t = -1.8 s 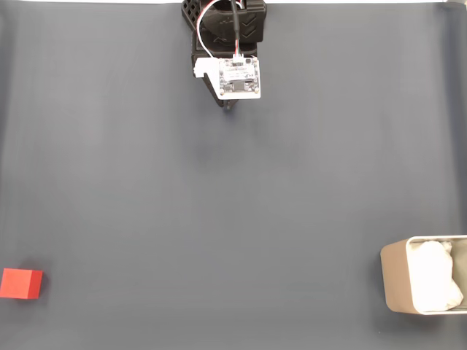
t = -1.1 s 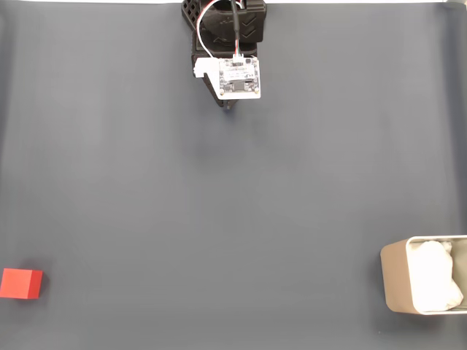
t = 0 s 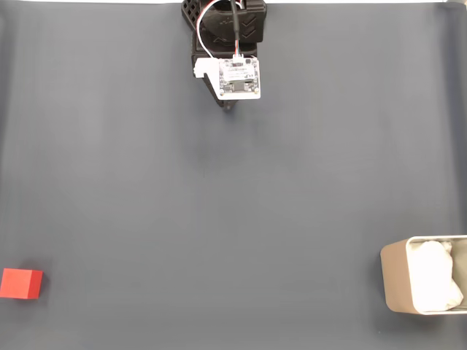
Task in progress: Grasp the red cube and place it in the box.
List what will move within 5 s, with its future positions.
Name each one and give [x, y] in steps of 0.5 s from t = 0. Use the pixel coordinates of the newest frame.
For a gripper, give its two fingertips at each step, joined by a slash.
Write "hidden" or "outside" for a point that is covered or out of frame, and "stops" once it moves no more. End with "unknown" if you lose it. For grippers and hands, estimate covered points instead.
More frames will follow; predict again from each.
gripper: [231, 92]/[231, 92] [239, 129]/[239, 129] [240, 134]/[240, 135] [200, 157]/[200, 157] [125, 190]/[125, 190] [63, 226]/[63, 227] [27, 247]/[16, 254] [5, 252]/outside [12, 264]/outside [17, 270]/outside [17, 275]/outside

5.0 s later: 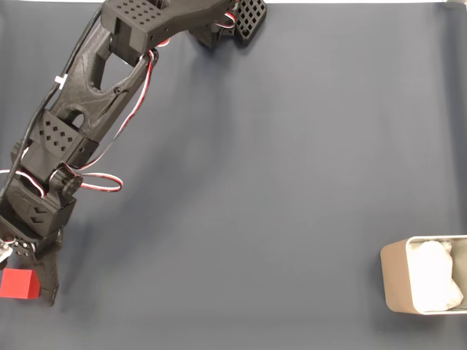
red cube: [21, 284] [26, 287] [32, 290] [32, 290] [30, 289] [71, 295] [203, 285] [337, 251] [412, 234] [439, 252] [446, 265]
gripper: [17, 275]/outside [22, 283]/outside [39, 290]/outside [39, 290]/[13, 308] [39, 289]/[26, 298] [69, 292]/[58, 303] [201, 291]/[198, 304] [335, 254]/[343, 265] [404, 232]/[417, 241] [432, 257]/[445, 267] [438, 269]/[451, 279]

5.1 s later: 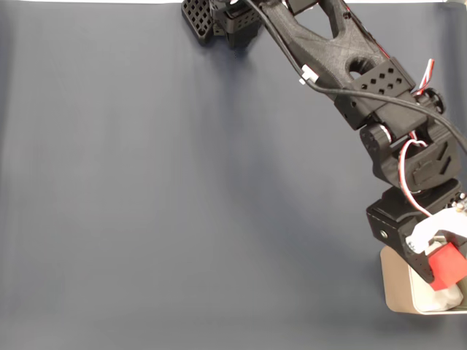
red cube: [447, 267] [448, 266] [450, 265] [441, 265] [432, 265] [424, 266] [419, 266] stops
gripper: [439, 271]/[452, 281] [442, 270]/[455, 279] [444, 270]/[458, 280] [445, 270]/[459, 280] [454, 275]/outside [453, 276]/outside [453, 276]/outside [438, 278]/[443, 282] [284, 243]/[284, 243] [240, 139]/[240, 139] [234, 104]/[234, 104]

